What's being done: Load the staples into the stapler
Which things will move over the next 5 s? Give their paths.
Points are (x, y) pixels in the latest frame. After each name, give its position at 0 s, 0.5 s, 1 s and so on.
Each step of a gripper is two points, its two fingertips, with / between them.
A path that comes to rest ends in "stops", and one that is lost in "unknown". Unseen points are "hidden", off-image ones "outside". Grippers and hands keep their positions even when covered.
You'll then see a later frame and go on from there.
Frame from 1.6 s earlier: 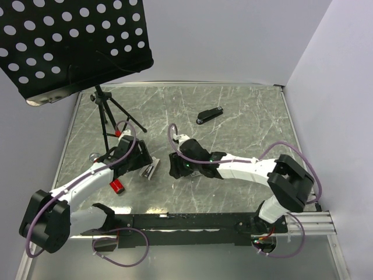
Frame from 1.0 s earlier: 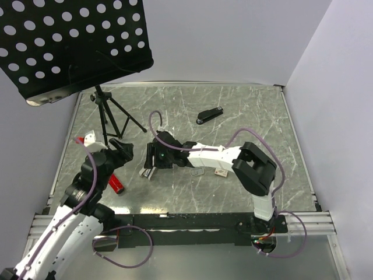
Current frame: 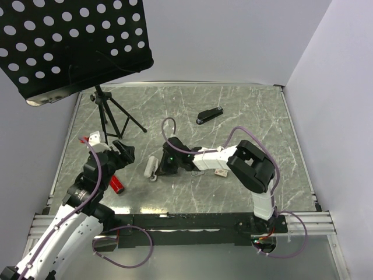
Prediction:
robot's left gripper: (118, 152)/(133, 147) (127, 154)/(142, 150) (133, 159)/(148, 156) (142, 171)/(154, 167) (144, 163)/(157, 160) (148, 167)/(157, 167) (149, 169)/(157, 170) (151, 171)/(156, 172) (152, 174)/(156, 174) (152, 173)/(156, 174) (153, 166)/(157, 166)
robot's right gripper: (157, 174)/(157, 174) (161, 175)/(161, 175) (161, 172)/(161, 172) (160, 170)/(160, 170) (169, 166)/(178, 166) (198, 156)/(214, 158) (206, 157)/(223, 160) (207, 157)/(223, 160) (208, 156)/(224, 159) stops

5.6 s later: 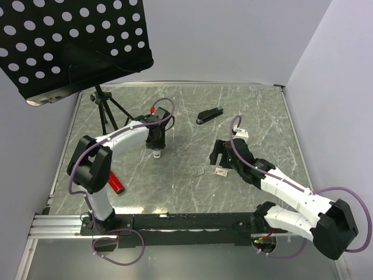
black stapler: (210, 115) (210, 115) (210, 115) (212, 117) (217, 123) (208, 133) (172, 169) (167, 183) stops
robot's left gripper: (154, 148)/(160, 148) (147, 137)/(163, 136) (121, 144)/(141, 142) (114, 141)/(135, 138) (115, 140)/(136, 138) (117, 139)/(138, 139) (110, 139)/(131, 141) (131, 145)/(149, 155) (155, 154)/(164, 173) (174, 171)/(176, 192) (179, 175)/(178, 193)
robot's right gripper: (211, 156)/(228, 158) (209, 146)/(227, 148) (205, 120)/(222, 125) (198, 109)/(213, 116) (213, 126)/(219, 128) (213, 140)/(218, 140) (173, 179)/(177, 175) (173, 193)/(178, 183) (192, 174)/(206, 163) (204, 168)/(219, 162) (204, 168)/(219, 162)

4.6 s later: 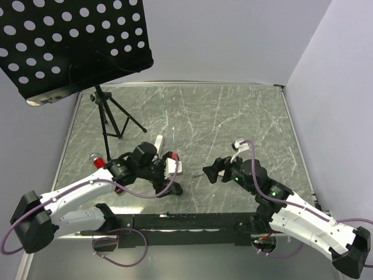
black stapler: (166, 184) (166, 184) (166, 184) (168, 185) (181, 180) (184, 178) (185, 177) (189, 167) (198, 154) (197, 154) (195, 157)
robot's left gripper: (175, 171)/(176, 193) (178, 176)/(177, 194) (178, 182)/(177, 191) (180, 181)/(180, 187) (185, 171)/(187, 176) (186, 167)/(189, 173) (187, 166)/(190, 172) (172, 157)/(175, 162) (151, 161)/(156, 163) (150, 152)/(162, 158) (189, 144)/(199, 161)
robot's right gripper: (204, 168)/(219, 162) (203, 168)/(219, 163) (203, 168)/(218, 163) (201, 169)/(216, 164) (196, 170)/(206, 168) (193, 171)/(200, 171) (195, 169)/(195, 169) (215, 156)/(215, 156) (231, 149)/(231, 149) (231, 149)/(231, 149) (225, 153)/(225, 153)

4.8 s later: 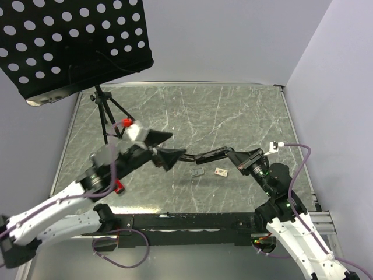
black stapler: (195, 156) (194, 159) (193, 162) (191, 164) (187, 168) (176, 183) (170, 190) stops
robot's left gripper: (173, 135)/(186, 149) (187, 154)/(197, 170) (184, 154)/(193, 170) (192, 154)/(196, 168) (193, 162)/(194, 165) (186, 174)/(186, 178) (179, 188)/(178, 191) (177, 171)/(177, 190) (145, 137)/(164, 151) (126, 132)/(149, 138) (127, 132)/(150, 138)
robot's right gripper: (227, 152)/(227, 152) (224, 153)/(224, 153) (220, 152)/(220, 152) (217, 152)/(217, 152) (216, 154)/(216, 154) (220, 162)/(229, 167) (221, 167)/(234, 169) (212, 169)/(223, 170) (197, 166)/(204, 165) (194, 170)/(200, 170) (194, 171)/(197, 171)

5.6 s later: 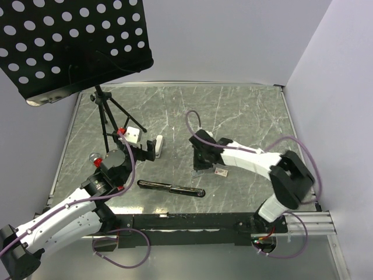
silver staple strip: (198, 170) hidden hidden (174, 168) (173, 168) (171, 169) (171, 169) (178, 166) hidden hidden hidden
robot's left gripper: (134, 133)/(155, 140) (155, 143)/(172, 148) (169, 149)/(179, 169) (170, 155)/(174, 175) (177, 163)/(179, 176) (178, 164)/(179, 171) (178, 165)/(178, 170) (178, 163)/(180, 168) (199, 167)/(201, 171) (211, 182)/(214, 185) (210, 184)/(213, 188)
robot's right gripper: (196, 168)/(196, 168) (193, 162)/(193, 162) (184, 160)/(184, 160) (178, 165)/(178, 165) (177, 166)/(177, 166) (176, 166)/(176, 166) (176, 166)/(176, 165) (182, 159)/(189, 153) (219, 155)/(233, 158) (235, 164)/(250, 170) (236, 166)/(251, 172)

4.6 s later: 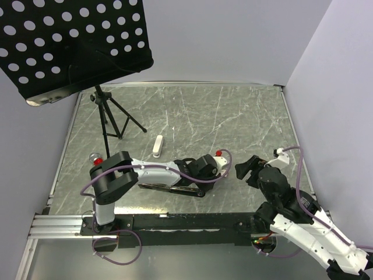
black stapler: (171, 188) (171, 188) (171, 188) (171, 188) (171, 187) (171, 185) (173, 174) stops
robot's left gripper: (209, 185)/(212, 188) (209, 183)/(215, 189) (204, 175)/(215, 186) (155, 137)/(174, 141) (120, 136)/(142, 135) (107, 132)/(129, 128) (108, 132)/(130, 128) stops
robot's right gripper: (236, 166)/(251, 171) (235, 167)/(250, 172) (231, 168)/(247, 171) (202, 177)/(216, 170) (183, 188)/(192, 176) (181, 190)/(184, 186) (178, 179)/(180, 178) (174, 182)/(182, 179) (187, 177)/(199, 174) (205, 181)/(212, 180) (208, 183)/(214, 182)

